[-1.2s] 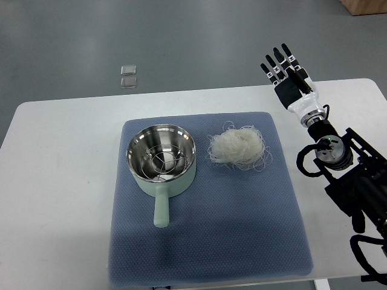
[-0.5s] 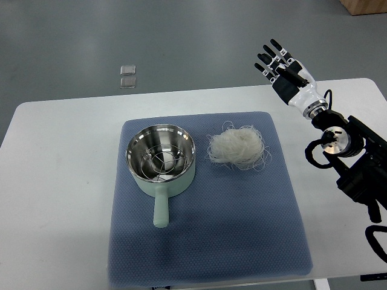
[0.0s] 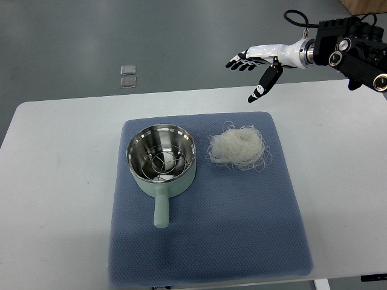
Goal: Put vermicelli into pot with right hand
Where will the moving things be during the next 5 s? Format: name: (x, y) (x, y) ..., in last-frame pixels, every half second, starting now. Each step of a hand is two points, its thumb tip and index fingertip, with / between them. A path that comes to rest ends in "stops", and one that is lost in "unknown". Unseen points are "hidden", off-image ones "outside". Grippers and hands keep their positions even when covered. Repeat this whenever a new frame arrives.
white vermicelli bundle: (238, 147) (238, 147) (238, 147) (239, 149) (242, 128) (206, 101) (155, 106) (154, 135) (160, 143) (161, 149) (160, 152)
black and white robot hand: (250, 100)/(227, 66) (244, 132)/(214, 107) (244, 155)/(215, 130) (248, 157)/(223, 134) (248, 127)/(228, 106) (214, 98)/(189, 74) (163, 103)/(135, 75) (160, 132)/(137, 107) (167, 140)/(145, 118) (161, 139)/(132, 112) (185, 97)/(157, 58)

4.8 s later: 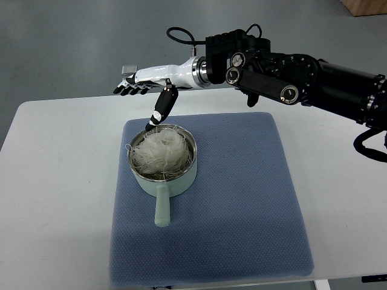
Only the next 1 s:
black and white robot hand: (148, 129)/(114, 92) (240, 48)/(222, 6) (274, 70)/(265, 39)

